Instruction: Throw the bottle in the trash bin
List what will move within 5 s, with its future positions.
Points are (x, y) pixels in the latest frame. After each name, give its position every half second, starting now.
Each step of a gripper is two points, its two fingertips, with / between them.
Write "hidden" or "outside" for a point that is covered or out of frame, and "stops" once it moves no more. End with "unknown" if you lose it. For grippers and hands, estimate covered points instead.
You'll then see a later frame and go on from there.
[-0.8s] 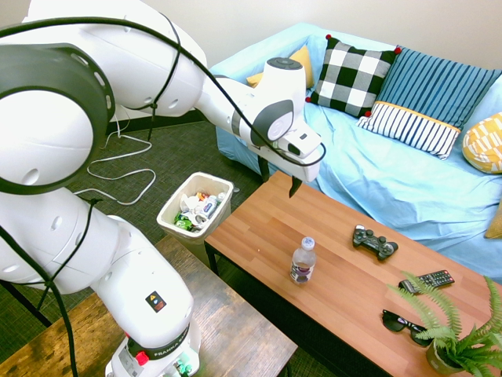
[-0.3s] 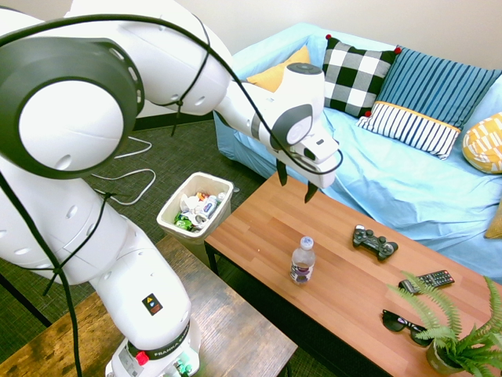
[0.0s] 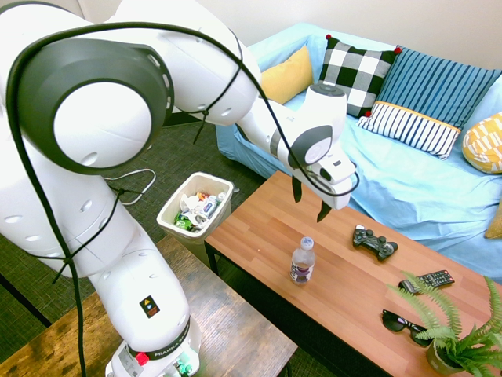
clear plastic bottle: (303, 262) (303, 262) (303, 262) (303, 261) (302, 261) (302, 259) (305, 232) (269, 169) (228, 162) (204, 164) (198, 179)
gripper: (321, 219)/(301, 201) (324, 248)/(307, 228) (318, 260)/(301, 240) (315, 260)/(298, 240) (311, 256)/(297, 240) (309, 254)/(301, 244) (311, 229)/(304, 221) (273, 160)/(267, 155) (219, 139)/(214, 135) (196, 156)/(191, 154) (200, 158)/(196, 155)

